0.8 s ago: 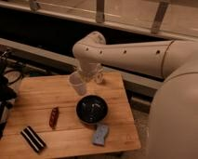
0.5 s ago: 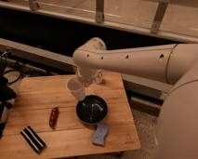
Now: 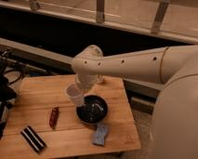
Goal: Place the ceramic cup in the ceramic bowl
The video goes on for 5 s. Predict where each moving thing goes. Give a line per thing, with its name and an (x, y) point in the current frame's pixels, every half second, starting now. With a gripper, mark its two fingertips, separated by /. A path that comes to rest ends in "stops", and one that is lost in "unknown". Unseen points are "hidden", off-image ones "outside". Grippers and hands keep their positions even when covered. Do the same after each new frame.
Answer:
white cup: (75, 95) (78, 98) (80, 101) (80, 103) (80, 105) (80, 106) (80, 106) (80, 107) stops
robot's right gripper: (83, 91)/(84, 91) (87, 96)/(89, 96) (87, 99)/(89, 99) (87, 101)/(88, 100) (87, 102)/(89, 102) (87, 103)/(88, 103) (86, 104)/(88, 104) (83, 105)/(91, 104) (83, 106)/(90, 105) (79, 106)/(93, 105) (74, 106)/(98, 104)

